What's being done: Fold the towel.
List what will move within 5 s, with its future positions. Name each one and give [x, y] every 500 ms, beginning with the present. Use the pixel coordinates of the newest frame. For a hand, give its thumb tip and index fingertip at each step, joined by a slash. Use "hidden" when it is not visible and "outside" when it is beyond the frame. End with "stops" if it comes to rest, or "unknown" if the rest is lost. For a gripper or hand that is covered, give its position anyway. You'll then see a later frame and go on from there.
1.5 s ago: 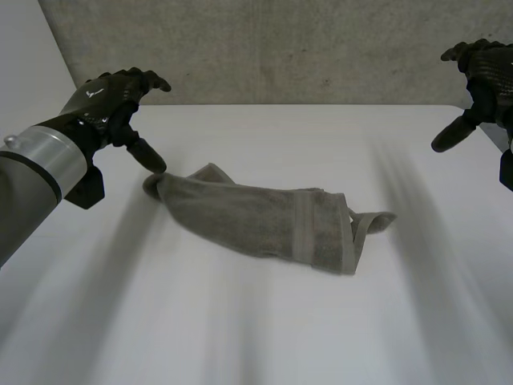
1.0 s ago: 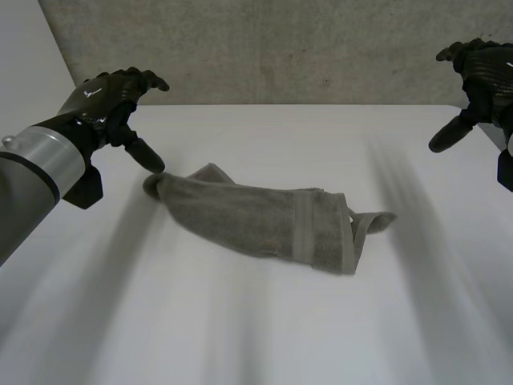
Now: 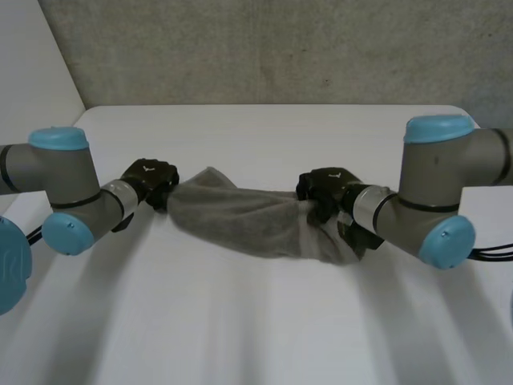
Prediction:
grey towel: [269, 218] [266, 142] [263, 65] [266, 101] [271, 164] [275, 228] [283, 211] [290, 195] [295, 18] [246, 173] [251, 204]
left robot hand: [163, 209]/[175, 187] [172, 147]/[183, 128] [180, 85]/[191, 69] [180, 128]/[195, 104] [179, 199]/[198, 161] [177, 269]/[201, 219] [187, 220]/[205, 182] [197, 172]/[209, 145] outside [185, 206]/[204, 181] [183, 236]/[214, 195]
right robot hand: [316, 219]/[301, 198] [329, 154]/[312, 127] [342, 88]/[323, 56] [346, 112]/[328, 81] [348, 158]/[331, 129] [350, 205]/[333, 178] [362, 180]/[344, 158] [374, 156]/[356, 138] outside [388, 195]/[367, 178] [406, 207]/[396, 198]

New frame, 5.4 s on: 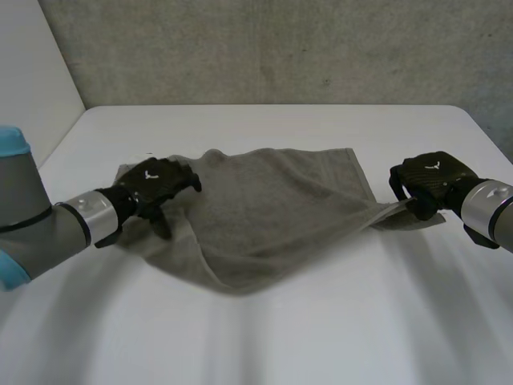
grey towel: [253, 213] [255, 212] [256, 212] [269, 201] [255, 152] [247, 148] [242, 175] [262, 229] [258, 82] [259, 118] [262, 169]
left robot hand: [168, 237]/[199, 190] [160, 237]/[186, 202] [153, 237]/[174, 214] [106, 194]/[125, 172] [104, 118]/[112, 97] [90, 95]/[94, 75] [69, 108]/[73, 88] [117, 172]/[123, 152] outside [109, 194]/[115, 175] [105, 168]/[109, 149]
right robot hand: [410, 207]/[400, 199] [410, 211]/[400, 203] [411, 216]/[401, 208] [450, 163]/[436, 153] [421, 79]/[406, 61] [418, 70]/[405, 51] [434, 113]/[422, 95] [414, 181]/[400, 164] outside [419, 168]/[406, 153] [431, 147]/[419, 132]

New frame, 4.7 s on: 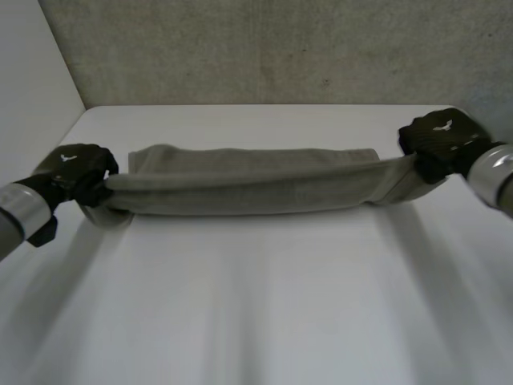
grey towel: [261, 182] [263, 160] [267, 157] [274, 183] [267, 203] [260, 210] [258, 211] [256, 210] [256, 210] [268, 208] [296, 208]
left robot hand: [109, 194]/[115, 175] [102, 150]/[106, 132] [101, 136]/[105, 118] [111, 167]/[117, 149] [119, 187]/[127, 170] [122, 195]/[134, 167] [125, 216]/[142, 174] [129, 238]/[148, 189] [132, 243]/[149, 199] [135, 241]/[148, 198] [132, 234]/[144, 182]
right robot hand: [419, 168]/[406, 153] [438, 133]/[427, 118] [448, 117]/[437, 102] [444, 132]/[432, 118] [418, 154]/[405, 138] [395, 180]/[374, 141] [400, 206]/[373, 147] [409, 229]/[383, 167] [409, 236]/[391, 198] [432, 223]/[421, 204] [479, 209]/[471, 193]

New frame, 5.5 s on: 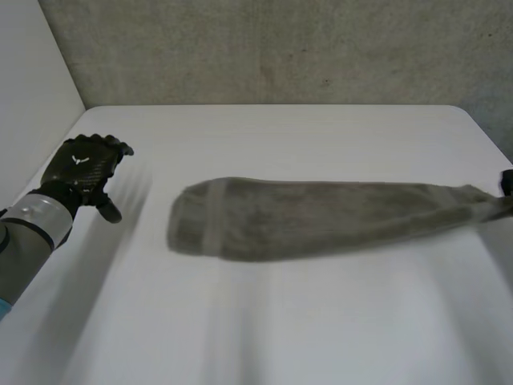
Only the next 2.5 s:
grey towel: [325, 217] [337, 218] [291, 223] [291, 223] [291, 223] [303, 229]
left robot hand: [118, 220]/[131, 153] [118, 205]/[131, 138] [127, 203]/[139, 134] [176, 194]/[193, 120] [197, 210]/[216, 137] [194, 202]/[212, 128]
right robot hand: [511, 209]/[505, 193] [450, 140]/[438, 115] [226, 221]/[199, 188] [366, 233]/[328, 182] [364, 253]/[351, 229] [375, 222]/[355, 196]

